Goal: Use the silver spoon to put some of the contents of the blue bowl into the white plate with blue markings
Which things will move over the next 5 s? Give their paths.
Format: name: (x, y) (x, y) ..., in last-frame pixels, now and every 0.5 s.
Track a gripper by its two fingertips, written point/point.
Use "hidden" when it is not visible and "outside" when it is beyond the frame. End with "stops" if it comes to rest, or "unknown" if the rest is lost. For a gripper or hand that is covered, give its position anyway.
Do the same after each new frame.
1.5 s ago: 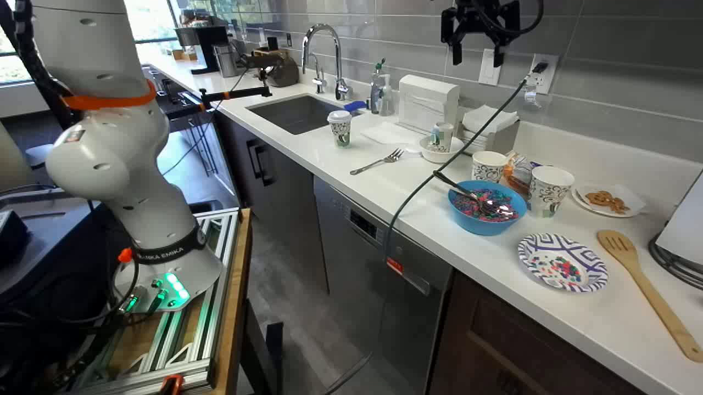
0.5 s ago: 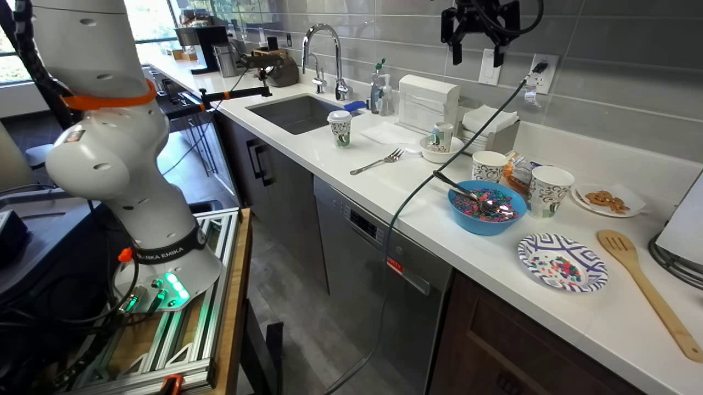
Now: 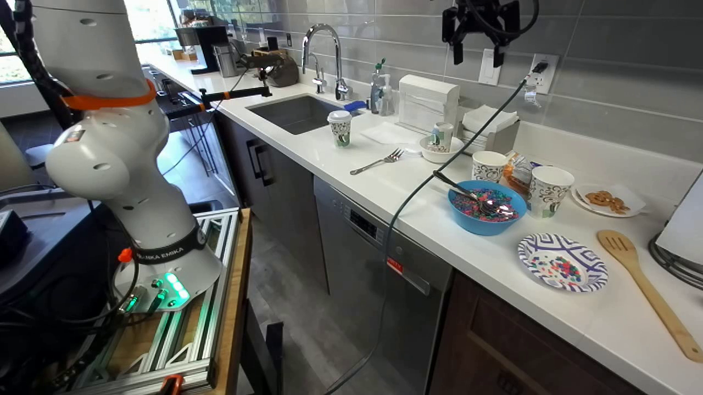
gripper: (498, 66)/(461, 65) (499, 95)/(473, 85) (485, 137)/(476, 121) (456, 167)/(465, 149) (452, 173)/(465, 153) (452, 182)/(466, 162) (458, 198)/(472, 179) (465, 205)/(476, 189) (467, 204)/(476, 192) stops

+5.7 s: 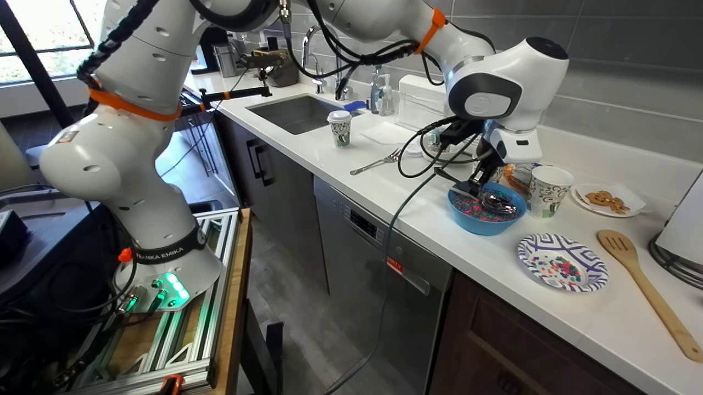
silver spoon: (478, 193) (465, 169) (454, 149) (452, 156) (454, 168) (457, 179) (460, 184) (464, 188) (467, 192) (469, 196) (471, 198)
gripper: (473, 195)/(474, 193) (459, 171)/(461, 169) (449, 151)/(451, 149) (446, 161)/(449, 158) (446, 170)/(449, 168) (452, 181)/(455, 179) (457, 191)/(459, 188) (460, 198)/(463, 196) (468, 204)/(470, 202) stops

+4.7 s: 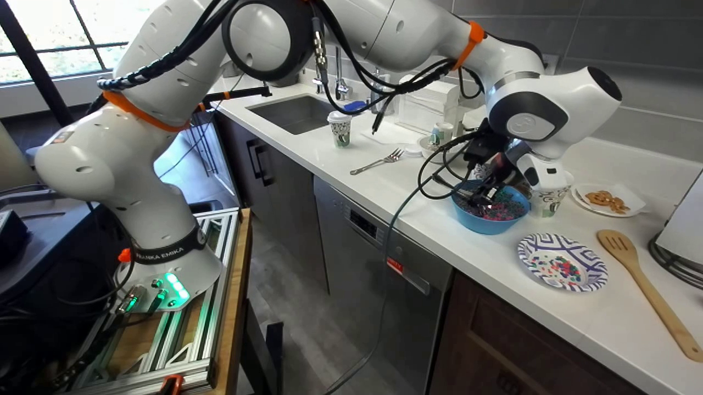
silver spoon: (470, 198) (472, 197) (473, 196) (475, 188) (482, 181) (490, 183) (508, 191) (523, 208) (531, 216) (536, 216) (540, 215)
scoop of colorful beads: (498, 211) (501, 208) (502, 205) (502, 198) (512, 191) (520, 196) (538, 205) (554, 224) (560, 235) (564, 236) (568, 236)
gripper: (470, 206)/(471, 203) (469, 201)/(470, 199) (470, 199)/(471, 197) (470, 191)/(471, 189) (479, 185)/(479, 183) (488, 190)/(489, 187) (506, 196)/(507, 193) (516, 213)/(518, 210) (525, 223)/(527, 220) (530, 216)/(533, 213) (535, 216)/(538, 213)

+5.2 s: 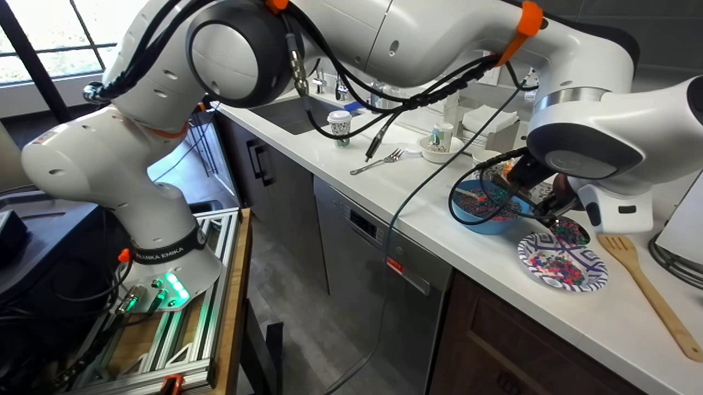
silver spoon: (540, 215) (540, 212) (540, 212) (541, 213) (542, 215) (535, 210) (523, 202) (510, 195) (491, 196) (469, 202) (470, 204)
scoop of colorful beads: (566, 247) (560, 263) (558, 267) stops
gripper: (536, 215)/(538, 212) (539, 212)/(542, 209) (537, 214)/(540, 210) (536, 213)/(539, 210) (538, 216)/(540, 212) (525, 203)/(527, 198) (522, 206)/(525, 201) (508, 198)/(510, 194) (478, 191)/(478, 187) (460, 203)/(459, 199) (463, 207)/(462, 203)

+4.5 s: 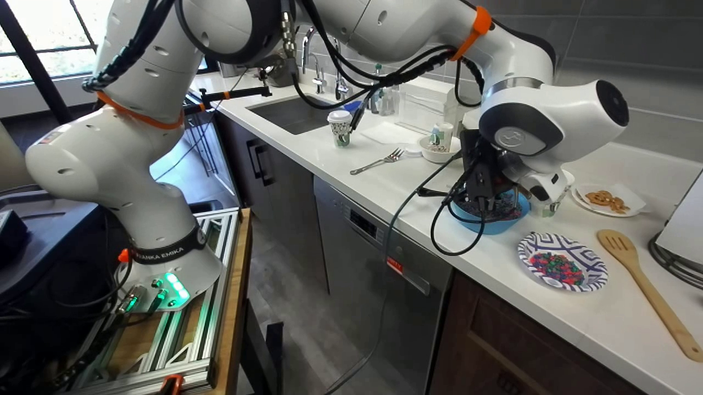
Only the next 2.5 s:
gripper: (460, 202)/(460, 198) (463, 207)/(462, 203) (463, 206)/(462, 202) (471, 204)/(470, 201) (479, 212)/(476, 196) (502, 196)/(500, 164)

